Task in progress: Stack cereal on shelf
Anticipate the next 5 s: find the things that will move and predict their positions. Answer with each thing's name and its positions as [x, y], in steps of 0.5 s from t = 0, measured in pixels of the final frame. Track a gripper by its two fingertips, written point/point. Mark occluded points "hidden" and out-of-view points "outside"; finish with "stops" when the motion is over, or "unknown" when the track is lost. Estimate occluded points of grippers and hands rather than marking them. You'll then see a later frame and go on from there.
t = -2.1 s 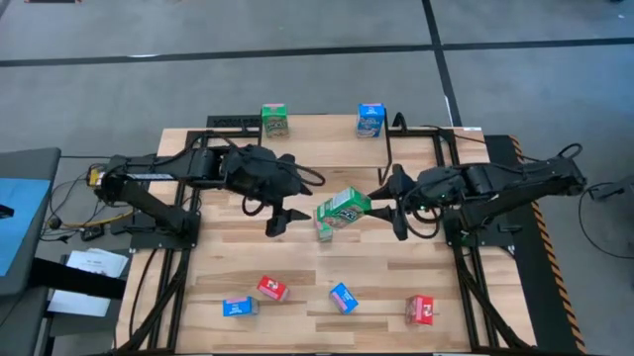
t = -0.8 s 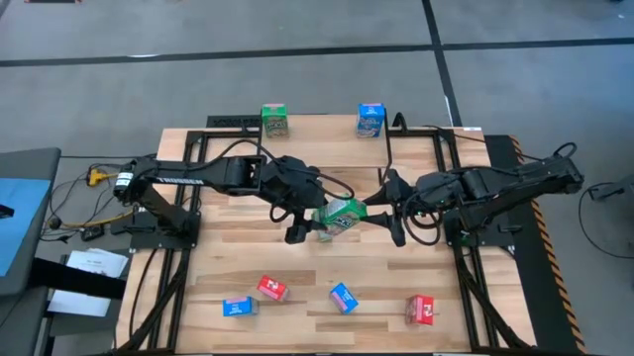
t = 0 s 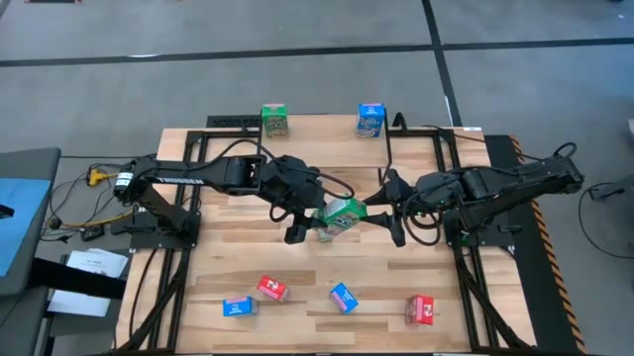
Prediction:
green cereal box: [340, 216] [340, 216] [340, 217] [336, 222] [332, 212] [318, 186] [299, 155] [284, 143] [279, 139] stops
robot's left gripper: [330, 211]/[327, 226] [330, 211]/[327, 226] [330, 211]/[327, 226] [326, 216]/[323, 230] [325, 215]/[323, 228] [309, 178]/[310, 191] [291, 155]/[293, 167] [278, 145]/[279, 156] [271, 140]/[273, 150] stops
robot's right gripper: [360, 219]/[360, 204] [359, 218]/[359, 203] [359, 221]/[359, 199] [376, 217]/[373, 193] [388, 232]/[381, 207] [378, 242]/[372, 217] stops

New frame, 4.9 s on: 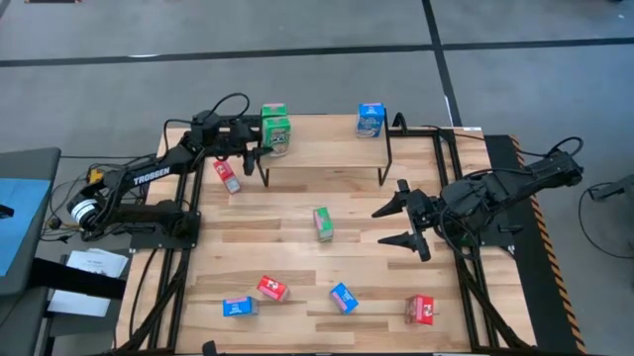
robot's left gripper: [270, 138]/[273, 148] [269, 136]/[274, 151] [260, 136]/[266, 151] [267, 163]/[266, 180] [271, 160]/[275, 178] [274, 155]/[280, 171] [273, 153]/[279, 169] [276, 157]/[281, 174] [278, 165]/[281, 184] [281, 183]/[280, 203] [283, 216]/[272, 238]

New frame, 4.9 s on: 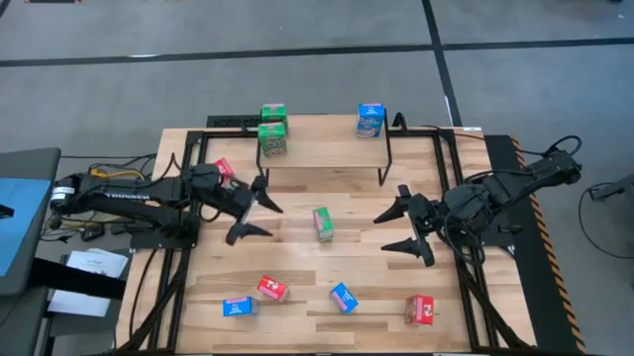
robot's left gripper: [283, 212]/[273, 233] [283, 216]/[273, 238] [276, 222]/[268, 246] [272, 234]/[263, 258] [280, 247]/[271, 271] [282, 264]/[271, 287] [277, 272]/[263, 295] [277, 267]/[267, 290] [276, 269]/[267, 291] [271, 270]/[263, 292] [271, 270]/[264, 292]

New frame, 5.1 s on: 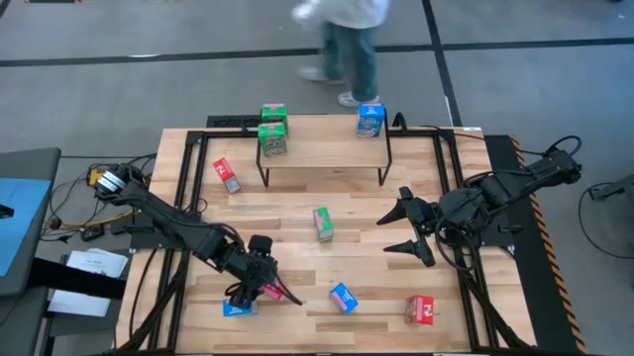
red cereal box: [272, 289] [272, 289] [273, 288] [280, 274] [298, 232] [310, 182] [318, 152] [321, 145] [320, 145] [320, 149] [323, 158]
robot's left gripper: [271, 270]/[264, 292] [274, 277]/[266, 298] [272, 280]/[267, 296] [276, 272]/[271, 285] [291, 224]/[289, 238] [304, 175]/[305, 190] [306, 145]/[309, 158] [313, 142]/[315, 155] [309, 140]/[312, 152] [309, 140]/[312, 152] [314, 152]/[315, 165]
robot's right gripper: [384, 250]/[377, 224] [384, 250]/[378, 224] [384, 250]/[378, 224] [384, 250]/[378, 224] [384, 250]/[378, 224] [384, 250]/[378, 224] [380, 242]/[375, 216] [371, 222]/[370, 196] [353, 205]/[354, 179] [341, 181]/[347, 157] [330, 167]/[336, 142]

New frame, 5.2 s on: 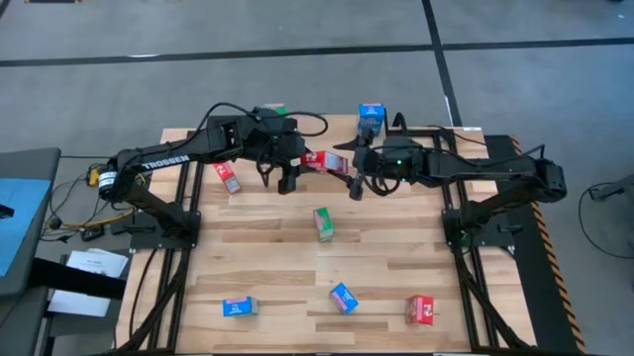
red cereal box: [324, 162] [324, 159] [324, 158] [328, 150] [328, 143] [323, 143] [320, 141] [319, 140] [322, 139] stops
robot's left gripper: [315, 156]/[316, 169] [315, 155]/[316, 168] [315, 153]/[316, 168] [303, 137]/[308, 160] [293, 147]/[297, 170] stops
robot's right gripper: [328, 170]/[334, 146] [329, 165]/[333, 150] [329, 164]/[333, 150] [331, 156]/[337, 143] [334, 148]/[341, 138] [323, 149]/[331, 140] [321, 148]/[330, 139] [321, 147]/[330, 138] [321, 149]/[332, 140] [323, 152]/[335, 143] [330, 163]/[341, 152]

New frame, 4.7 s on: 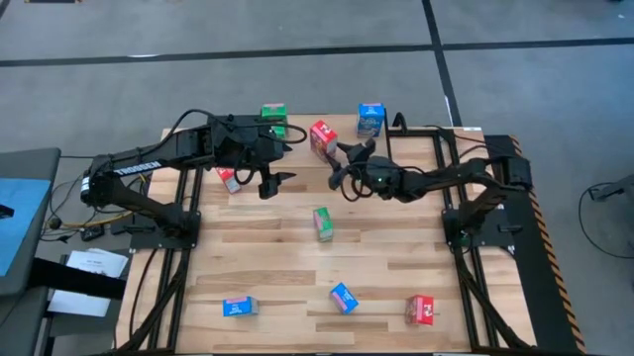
robot's right gripper: [325, 154]/[337, 143] [326, 174]/[335, 162] [314, 178]/[323, 166] [311, 170]/[321, 158] [316, 159]/[326, 149] [316, 161]/[326, 151] [308, 174]/[317, 162] [305, 160]/[317, 145] [336, 143]/[349, 131] [320, 163]/[330, 150] [317, 158]/[328, 146]

